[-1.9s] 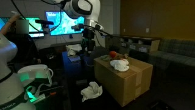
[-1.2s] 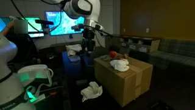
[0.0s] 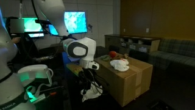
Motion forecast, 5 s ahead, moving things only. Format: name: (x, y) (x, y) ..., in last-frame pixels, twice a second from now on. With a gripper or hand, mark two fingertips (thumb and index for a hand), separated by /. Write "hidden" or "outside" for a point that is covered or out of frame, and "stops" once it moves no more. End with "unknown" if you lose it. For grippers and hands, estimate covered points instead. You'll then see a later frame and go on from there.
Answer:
blue sponge: hidden hidden hidden hidden hidden hidden hidden hidden (105, 83) (112, 74) (121, 62)
human hand on the left: (18, 38)/(20, 39) (17, 39)/(20, 40) outside outside outside outside outside outside (29, 22)/(32, 24) (34, 22)/(37, 24) (41, 23)/(44, 25)
gripper: (84, 94)/(77, 87) (87, 105)/(80, 97) outside/(85, 105) outside outside outside outside outside (107, 100)/(106, 99) (118, 76)/(117, 76) (130, 65)/(129, 65)

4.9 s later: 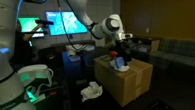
blue sponge: (119, 62) (127, 61) (134, 60) (131, 60) (129, 61) stops
white plastic bag with red print: (120, 65) (120, 65) (120, 65) (120, 65) (120, 65) (120, 65) (120, 65) (120, 66) (121, 67) (122, 69) (120, 69)
human hand on the left: (41, 23)/(44, 25) outside outside outside outside outside (35, 22)/(38, 24) (35, 23)/(38, 25) (35, 25)/(37, 27) (34, 26)/(37, 28) (29, 22)/(32, 24)
gripper: (127, 67)/(126, 67) (137, 62)/(136, 62) (140, 61)/(138, 62) (135, 61)/(134, 61) (133, 61)/(130, 61) (134, 58)/(127, 58) (132, 57)/(123, 57) (128, 61)/(119, 61) (126, 66)/(117, 65) (126, 72)/(118, 70) (122, 72)/(120, 71)

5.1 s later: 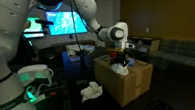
white plastic bag with red print: (120, 69) (115, 72) (103, 85) (97, 99) (96, 105) (93, 108) stops
human hand on the left: (28, 22)/(31, 23) outside (17, 37)/(20, 39) (20, 40)/(23, 41) (21, 38)/(24, 40) outside outside outside (41, 23)/(43, 25) (41, 27)/(44, 29) (42, 31)/(44, 32)
gripper: (122, 72)/(120, 71) (115, 74)/(115, 73) (103, 88)/(102, 87) (96, 102)/(96, 101) (98, 107)/(96, 105) (104, 107)/(98, 100) (112, 95)/(103, 89) (118, 70)/(110, 68) (123, 60)/(115, 59) (126, 55)/(117, 55) (124, 54)/(116, 54)

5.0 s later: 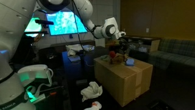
brown plush toy: (119, 59) (119, 59) (119, 59) (118, 59) (118, 60) (113, 58) (107, 58) (99, 65) (91, 75) (91, 84) (93, 89)
human hand on the left: (42, 31)/(44, 32) (44, 33)/(46, 34) outside outside outside outside (26, 22)/(29, 23) (19, 26)/(22, 28) (19, 37)/(22, 38) (25, 36)/(28, 38) (26, 36)/(29, 38)
gripper: (124, 54)/(116, 54) (123, 56)/(115, 56) (125, 61)/(116, 60) (123, 62)/(118, 61) (120, 62)/(119, 62) (116, 58)/(115, 58) (108, 60)/(108, 59) (100, 67)/(99, 66) (91, 77)/(91, 76) (91, 87)/(90, 87) (94, 91)/(91, 88)

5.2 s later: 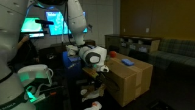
brown plush toy: (93, 90) (97, 99) stops
white cloth: (92, 91) (91, 92) (91, 92) (91, 92) (92, 92) (92, 92) (92, 92) (94, 86) (96, 76) (99, 67) (105, 58)
human hand on the left: (27, 35)/(29, 37) (29, 37)/(32, 39) (30, 39)/(32, 41) (29, 42)/(32, 43) (30, 43)/(32, 45) (30, 43)/(32, 44) outside outside outside (31, 18)/(34, 20) (35, 19)/(38, 21)
gripper: (95, 90)/(90, 87) (94, 86)/(87, 81) (91, 83)/(84, 79) (91, 87)/(86, 83) (93, 93)/(87, 89) (94, 94)/(88, 90) (93, 94)/(90, 92) (92, 89)/(91, 89) (96, 78)/(96, 78) (100, 68)/(100, 68) (108, 58)/(107, 58)

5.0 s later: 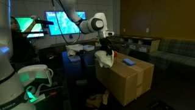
white cloth: (105, 58) (115, 56) (120, 60) stops
human hand on the left: (35, 19)/(38, 21) (42, 24)/(44, 26) (42, 24)/(44, 26) (41, 24)/(44, 25) outside outside outside outside outside outside (43, 34)/(45, 35)
gripper: (108, 58)/(107, 58) (116, 55)/(116, 55) (121, 58)/(119, 58) (121, 52)/(115, 52) (117, 50)/(111, 49) (116, 49)/(110, 48) (114, 47)/(108, 46) (110, 50)/(104, 49) (109, 54)/(103, 53) (110, 52)/(104, 51) (114, 52)/(107, 51)

